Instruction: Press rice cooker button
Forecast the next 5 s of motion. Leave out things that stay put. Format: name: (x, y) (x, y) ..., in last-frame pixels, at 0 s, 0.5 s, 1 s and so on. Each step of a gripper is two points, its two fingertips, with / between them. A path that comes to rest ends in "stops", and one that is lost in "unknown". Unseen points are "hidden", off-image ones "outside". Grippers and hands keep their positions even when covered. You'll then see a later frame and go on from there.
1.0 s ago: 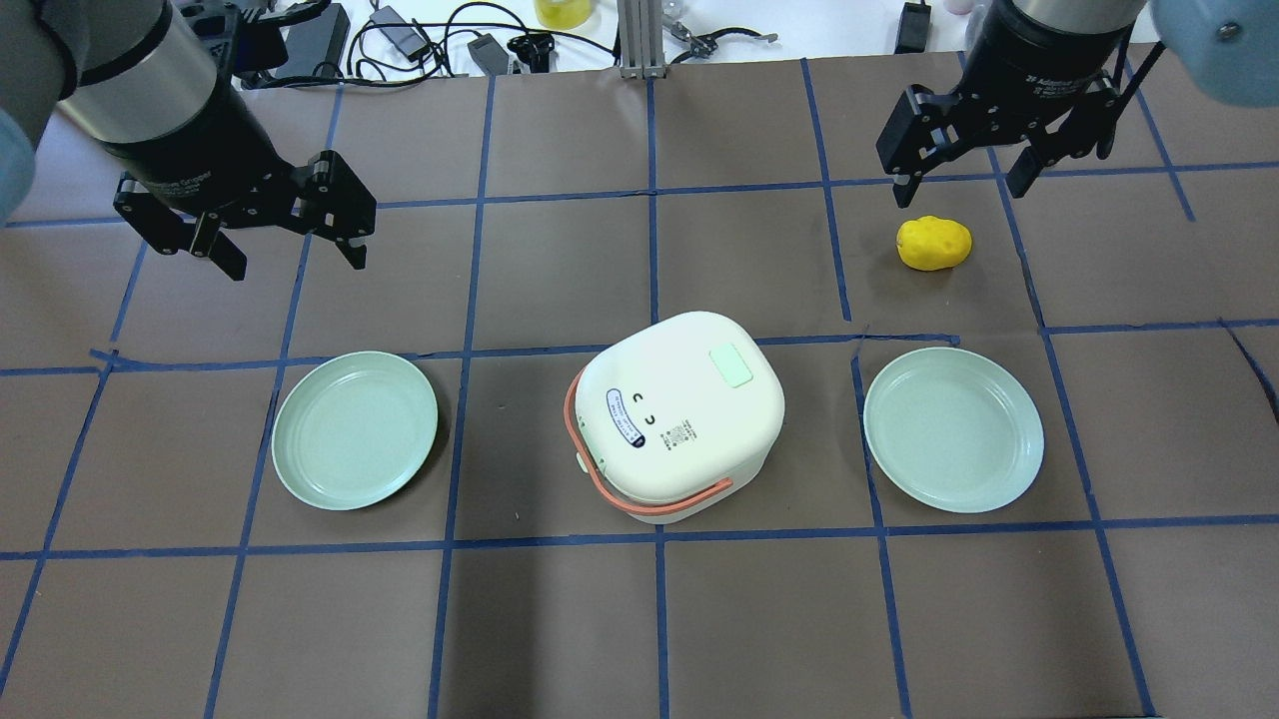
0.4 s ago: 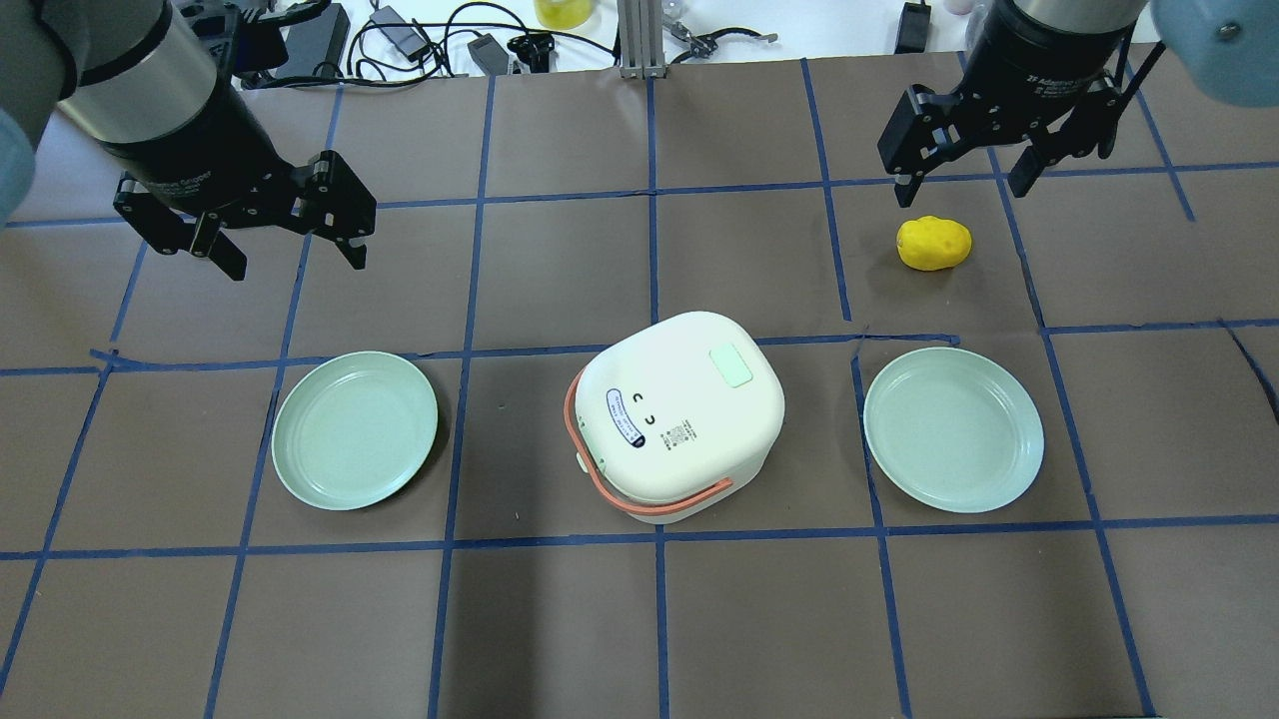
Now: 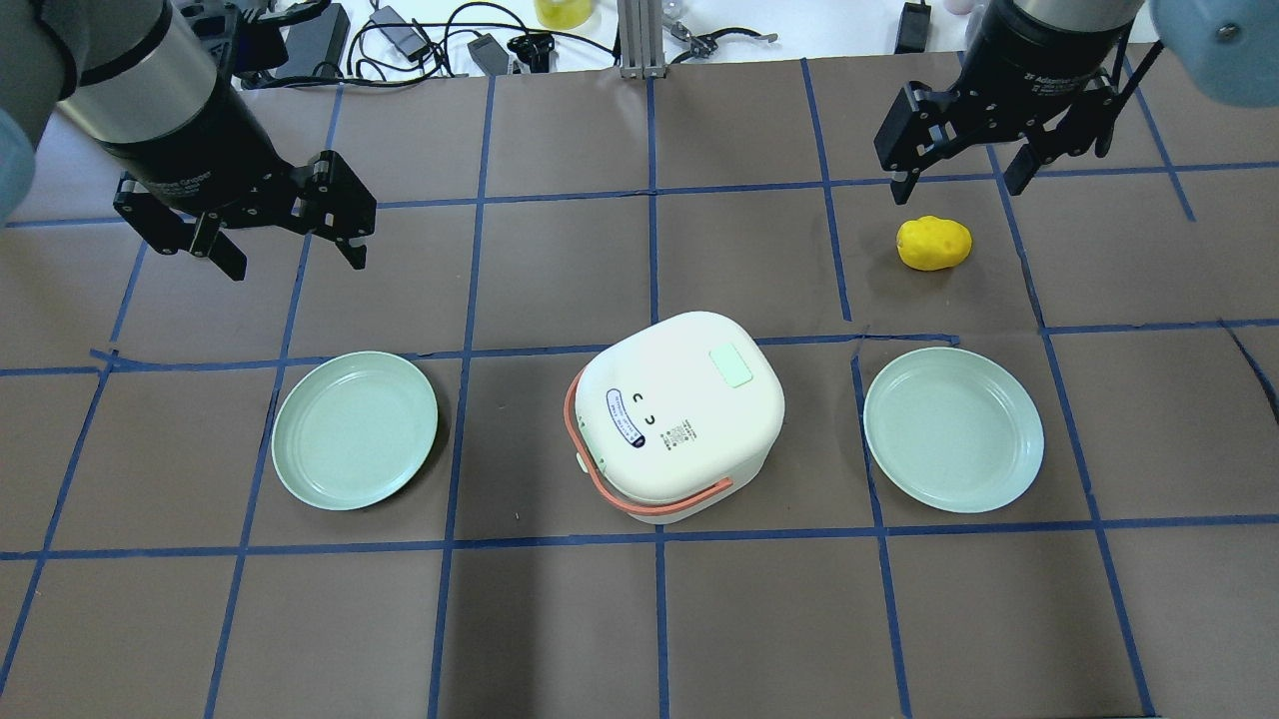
robot's right gripper: (903, 194)/(1008, 186) (906, 196)/(1012, 188) (897, 205)/(1003, 199) (822, 231)/(919, 228) (805, 272)/(825, 272) (771, 305)/(771, 305) (736, 329)/(736, 329) (735, 353)/(735, 353) (736, 363)/(736, 363) (737, 369)/(737, 369) (727, 323)/(733, 324)

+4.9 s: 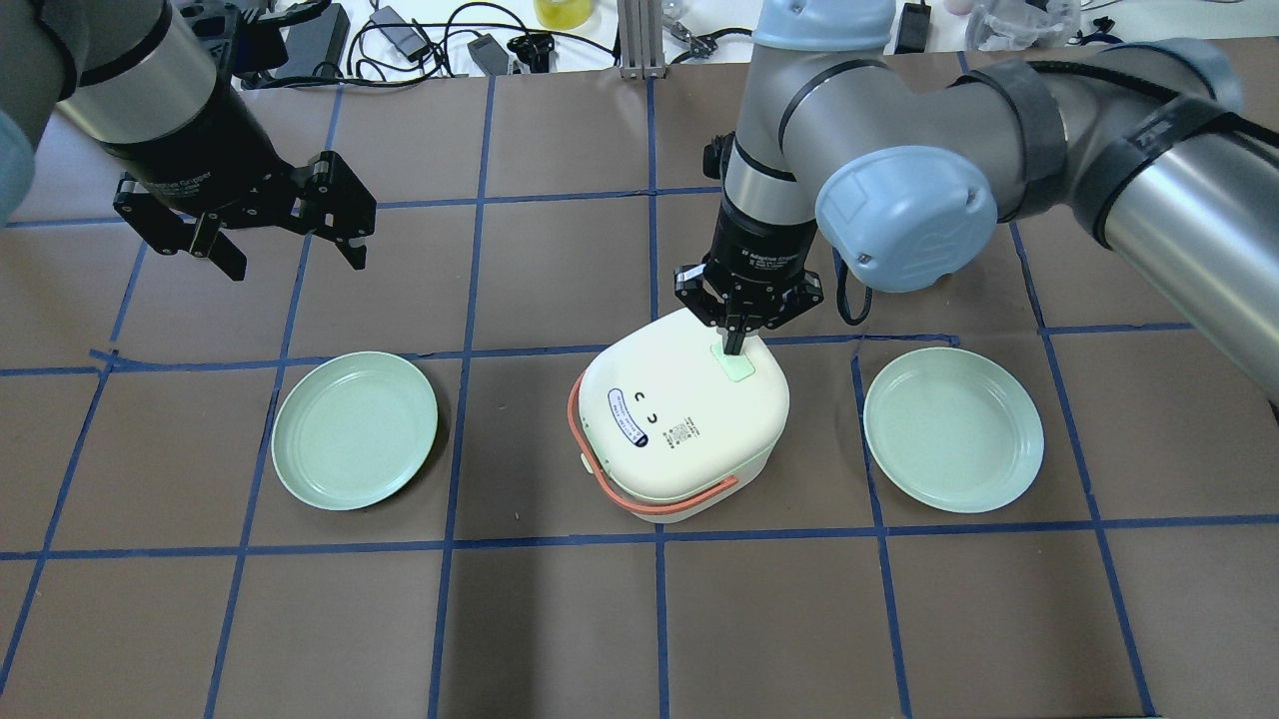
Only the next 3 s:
robot's right gripper: (733, 346)/(733, 346) (694, 264)/(764, 277) (714, 175)/(821, 196) (811, 165)/(917, 166) (853, 175)/(960, 169) (876, 180)/(984, 174) (877, 181)/(985, 175)

